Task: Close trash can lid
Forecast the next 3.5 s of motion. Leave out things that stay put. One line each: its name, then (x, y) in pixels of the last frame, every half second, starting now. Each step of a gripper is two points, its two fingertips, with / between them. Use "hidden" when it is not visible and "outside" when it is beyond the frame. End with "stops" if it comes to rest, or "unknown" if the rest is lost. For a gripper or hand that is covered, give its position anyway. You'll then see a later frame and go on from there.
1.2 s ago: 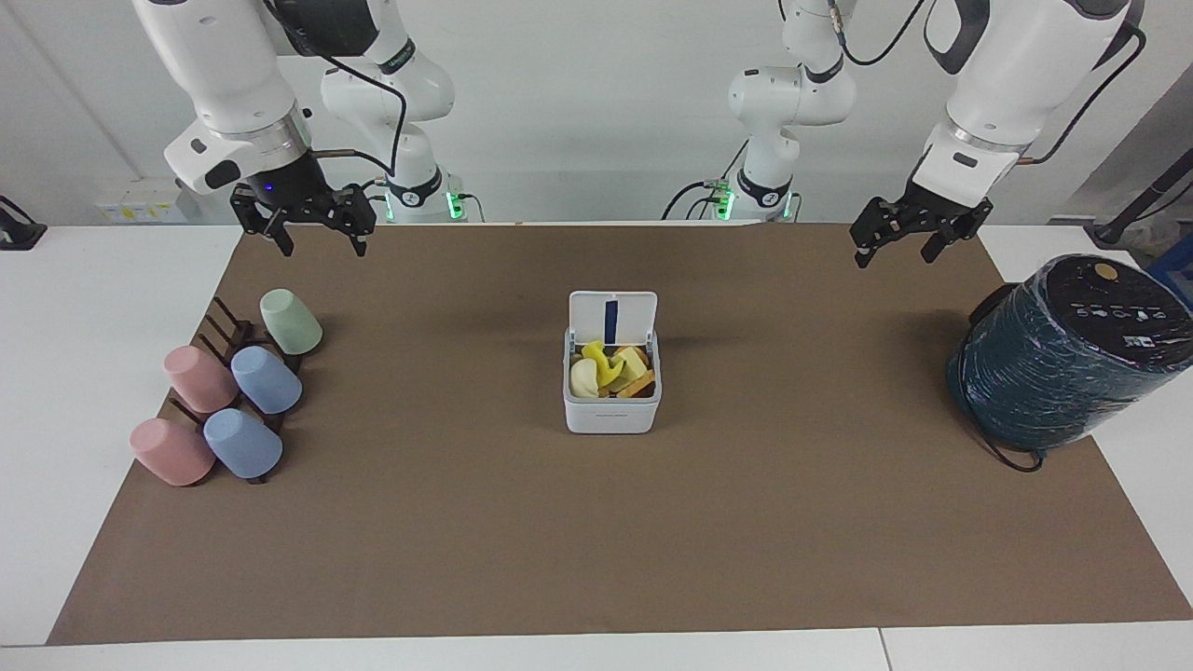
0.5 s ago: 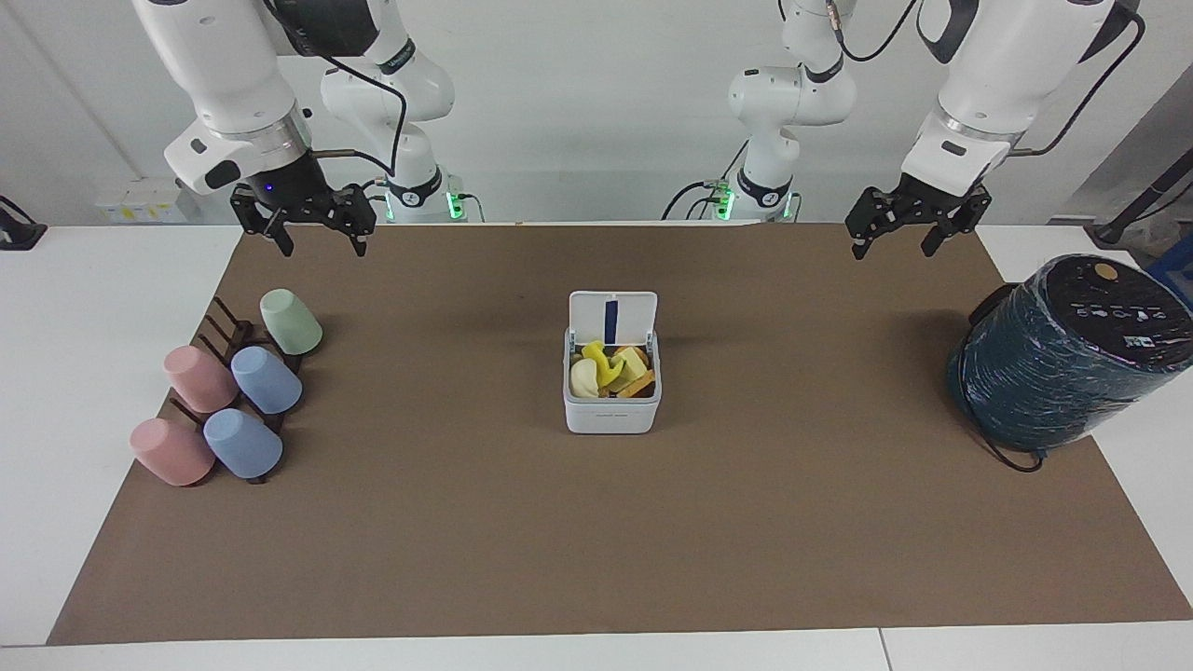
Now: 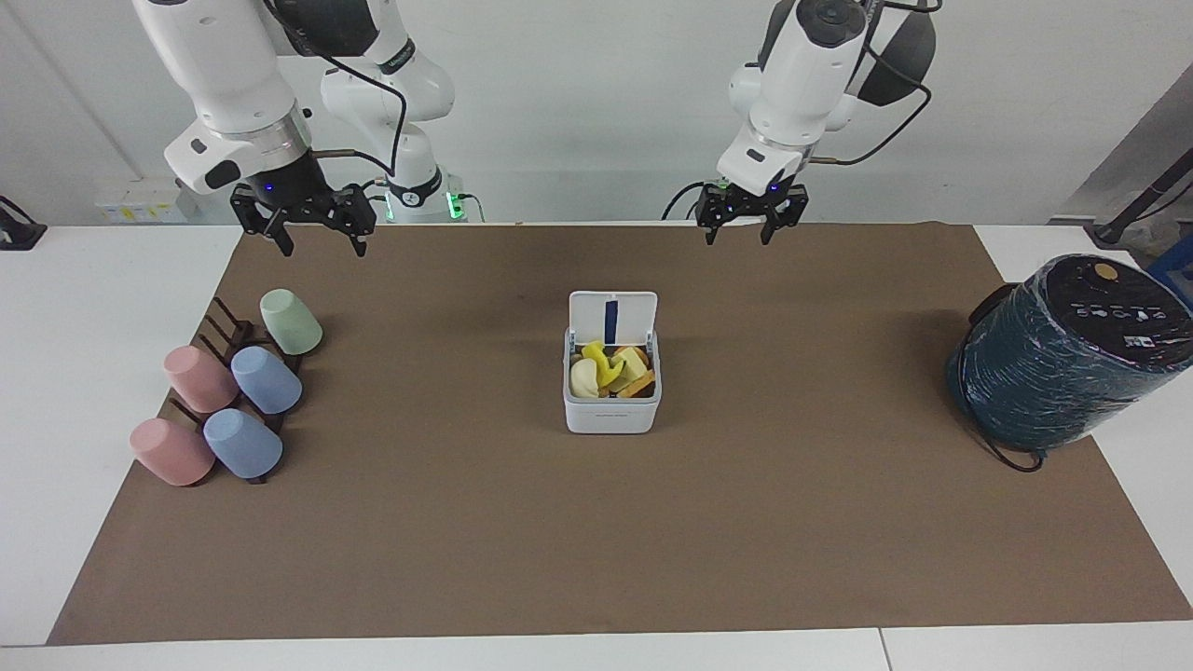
white trash can lid: (611, 317) (611, 317) (611, 325) (611, 347) (611, 360) stops
robot's left gripper: (713, 241)/(766, 240) (632, 266)/(642, 265) (624, 324)/(631, 323) (629, 373)/(636, 371) (612, 395)/(619, 394) (618, 380)/(628, 378) (683, 335)/(696, 332) (878, 265)/(925, 264)

